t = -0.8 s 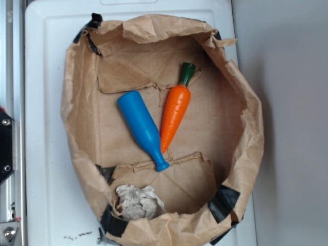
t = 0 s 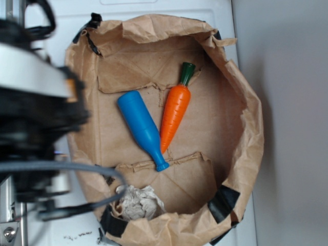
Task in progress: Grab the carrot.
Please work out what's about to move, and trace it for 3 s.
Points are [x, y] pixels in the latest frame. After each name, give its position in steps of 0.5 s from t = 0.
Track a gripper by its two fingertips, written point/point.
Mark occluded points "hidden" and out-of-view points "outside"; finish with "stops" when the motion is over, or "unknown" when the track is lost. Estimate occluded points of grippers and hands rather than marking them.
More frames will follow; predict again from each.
orange toy carrot: [176, 107] [176, 107] [176, 107] [176, 107] [176, 107] [179, 107] [183, 110]
blue plastic bottle: [141, 128] [141, 128] [141, 128] hidden [141, 128] [141, 128] [132, 131]
black robot gripper: [61, 182]/[72, 95] [129, 167]/[139, 99] [143, 163]/[151, 98] [158, 161]/[163, 97] [174, 153]/[177, 94] [184, 145]/[180, 92] [184, 141]/[179, 96]

